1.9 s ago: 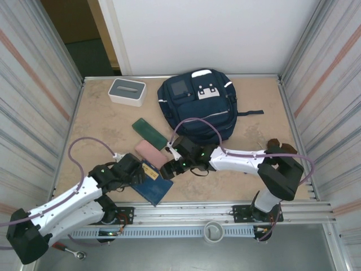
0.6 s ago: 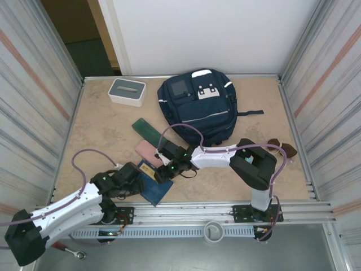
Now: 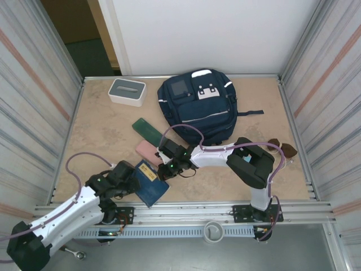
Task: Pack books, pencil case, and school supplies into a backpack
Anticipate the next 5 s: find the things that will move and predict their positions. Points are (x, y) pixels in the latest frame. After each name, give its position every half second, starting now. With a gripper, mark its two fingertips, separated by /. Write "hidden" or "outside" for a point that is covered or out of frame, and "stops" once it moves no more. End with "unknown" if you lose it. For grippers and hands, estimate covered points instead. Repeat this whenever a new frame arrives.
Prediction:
blue book with yellow label: (147, 183) (145, 183) (142, 183) (141, 182) (138, 181) (141, 170) (157, 143) (165, 134) (174, 125) (182, 116) (227, 111)
left gripper: (137, 184)/(135, 190) (136, 184)/(133, 190) (134, 183)/(132, 189) (134, 182)/(132, 188) (136, 179)/(134, 184) (139, 168)/(138, 172) (146, 147)/(147, 150) (156, 138)/(157, 140) (166, 129)/(167, 131) (177, 120)/(177, 121) (195, 122)/(192, 127)
right gripper: (158, 176)/(160, 181) (156, 177)/(158, 181) (154, 176)/(156, 181) (151, 177)/(153, 181) (147, 177)/(149, 181) (152, 166)/(154, 170) (169, 143)/(169, 146) (175, 135)/(175, 137) (181, 127)/(181, 129) (187, 119)/(187, 120) (230, 114)/(230, 116)

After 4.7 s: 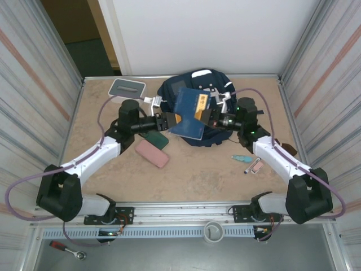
blue book with yellow label: (190, 113) (252, 110) (250, 121) (243, 124) (231, 130) (214, 115) hidden hidden hidden hidden hidden
left gripper: (181, 117)/(180, 121) (204, 125)/(199, 130) (212, 130)/(208, 135) (209, 125)/(207, 128) (204, 101)/(202, 103) (205, 97)/(205, 99) (204, 95)/(204, 98) (204, 100)/(203, 104) (208, 120)/(204, 129) (201, 123)/(197, 130) (194, 126)/(190, 132)
right gripper: (195, 115)/(195, 117) (253, 113)/(254, 115) (252, 124)/(253, 126) (245, 127)/(245, 129) (232, 133)/(233, 135) (214, 119)/(215, 120) (209, 109)/(208, 112) (215, 112)/(212, 118) (225, 125)/(221, 132) (225, 122)/(223, 128) (226, 119)/(224, 124)

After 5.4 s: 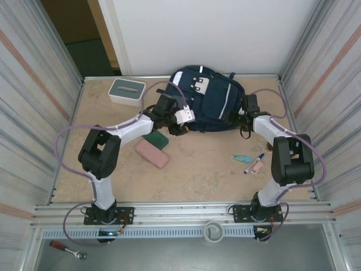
left gripper: (188, 129)/(184, 134) (188, 125)/(185, 129) (188, 122)/(185, 125) (188, 120)/(186, 122) (188, 120)/(186, 122) (188, 120)/(186, 122) (187, 121)/(186, 123) stops
right gripper: (227, 116)/(226, 121) (214, 125)/(213, 130) (201, 135)/(200, 139) (193, 137)/(193, 141) (194, 130)/(196, 132) (196, 128)/(198, 130) (196, 132)/(198, 135) (194, 128)/(196, 130) (205, 129)/(206, 131) (215, 134)/(216, 137) (195, 133)/(196, 137)

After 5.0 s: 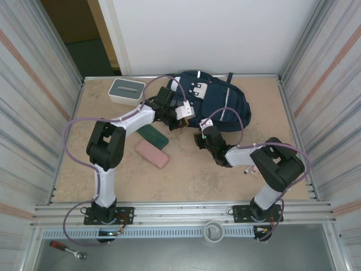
navy backpack: (208, 102) (209, 101) (209, 101) (209, 101) (208, 102) (205, 103) (201, 104) (199, 105) (198, 105) (195, 105) (192, 106)
left gripper: (188, 123)/(187, 125) (189, 123)/(187, 125) (190, 123)/(188, 125) (190, 123)/(188, 125) (188, 123)/(186, 126) (188, 126)/(186, 128) (196, 130)/(195, 133) (201, 133)/(199, 135) (198, 132)/(197, 134) (193, 130)/(191, 132) (188, 129)/(186, 131)
right gripper: (195, 133)/(196, 137) (195, 126)/(196, 128) (204, 128)/(206, 130) (214, 130)/(215, 132) (220, 131)/(220, 134) (218, 133)/(219, 136) (211, 135)/(212, 139) (207, 136)/(207, 139) (209, 134)/(209, 138) (216, 133)/(216, 136) (221, 132)/(221, 135)

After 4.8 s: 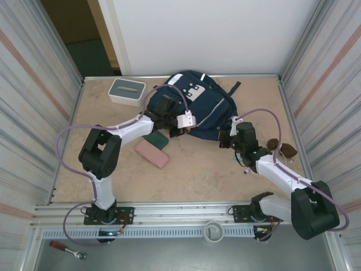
navy backpack: (193, 106) (191, 106) (188, 106) (184, 107) (184, 107) (182, 108) (181, 109) (180, 110) stops
left gripper: (190, 129)/(188, 132) (185, 127)/(183, 130) (188, 132)/(185, 136) (197, 139)/(194, 143) (193, 134)/(191, 137) (185, 132)/(183, 134) (183, 134)/(179, 139) (202, 136)/(199, 141) (190, 130)/(188, 133) stops
right gripper: (219, 133)/(219, 135) (222, 132)/(222, 135) (215, 133)/(215, 138) (206, 133)/(206, 139) (211, 132)/(211, 136) (217, 129)/(217, 132) (213, 127)/(213, 135) (210, 128)/(210, 134) (221, 127)/(221, 131) (205, 128)/(205, 134) (199, 124)/(199, 132)

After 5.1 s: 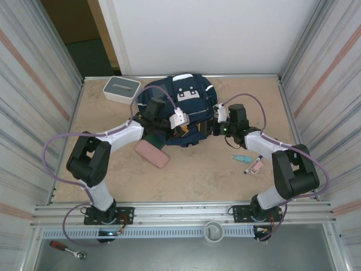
navy backpack: (178, 110) (178, 110) (178, 110) (178, 110) (178, 110) (178, 111) (178, 112) (178, 113) (179, 114) (181, 115) (182, 116)
left gripper: (188, 130)/(187, 133) (188, 130)/(187, 133) (188, 130)/(187, 133) (188, 131)/(187, 133) (188, 131)/(186, 133) (188, 131)/(186, 134) (186, 132)/(184, 135) (183, 134)/(180, 137) (183, 134)/(180, 138) (188, 133)/(185, 136) (192, 132)/(190, 135)
right gripper: (199, 124)/(199, 131) (196, 123)/(197, 128) (196, 124)/(196, 127) (195, 126)/(196, 128) (194, 128)/(195, 130) (194, 130)/(194, 132) (200, 129)/(200, 133) (208, 128)/(208, 133) (213, 125)/(213, 131) (214, 121)/(214, 126) (214, 118)/(214, 121)

